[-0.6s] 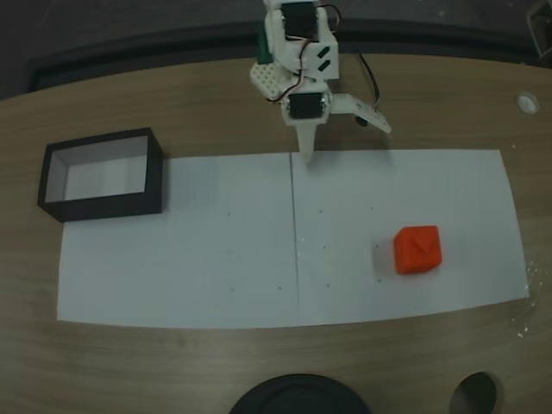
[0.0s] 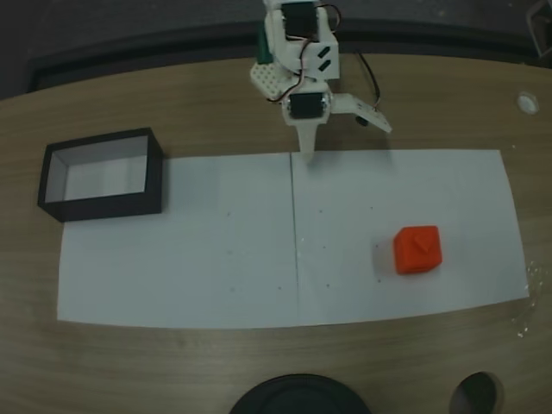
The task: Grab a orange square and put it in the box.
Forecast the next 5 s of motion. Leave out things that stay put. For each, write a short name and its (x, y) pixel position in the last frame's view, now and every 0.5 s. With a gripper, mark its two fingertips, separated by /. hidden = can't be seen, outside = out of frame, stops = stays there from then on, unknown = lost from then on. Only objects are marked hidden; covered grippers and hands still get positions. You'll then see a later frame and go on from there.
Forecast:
orange cube: (417, 249) (417, 249) (417, 249) (417, 249) (417, 249) (417, 249) (414, 247) (410, 243) (354, 266) (143, 234) (71, 147)
gripper: (312, 177)/(312, 177) (310, 188)/(312, 188) (397, 135)/(387, 158) (416, 187)/(381, 165) (444, 217)/(401, 180) (446, 242)/(404, 200) (424, 249)/(385, 203) (440, 256)/(421, 236) (388, 291)/(374, 267) (127, 261)/(143, 236) (30, 154)/(53, 142)

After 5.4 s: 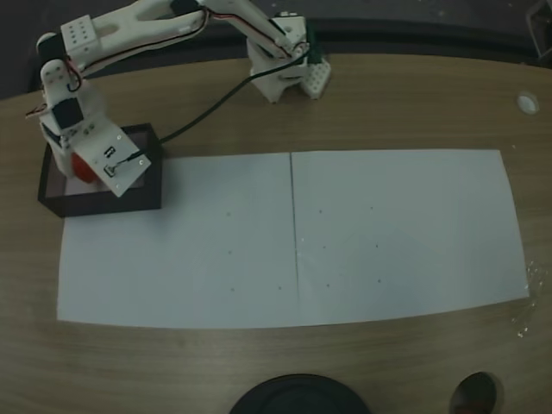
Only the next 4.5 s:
orange cube: (90, 163) (97, 169) stops
gripper: (55, 171)/(76, 156) (58, 172)/(103, 140) (61, 152)/(63, 152) (292, 34)/(292, 34) outside outside (296, 42)/(296, 42) (294, 167)/(294, 167) (294, 178)/(294, 178) (294, 178)/(294, 178)

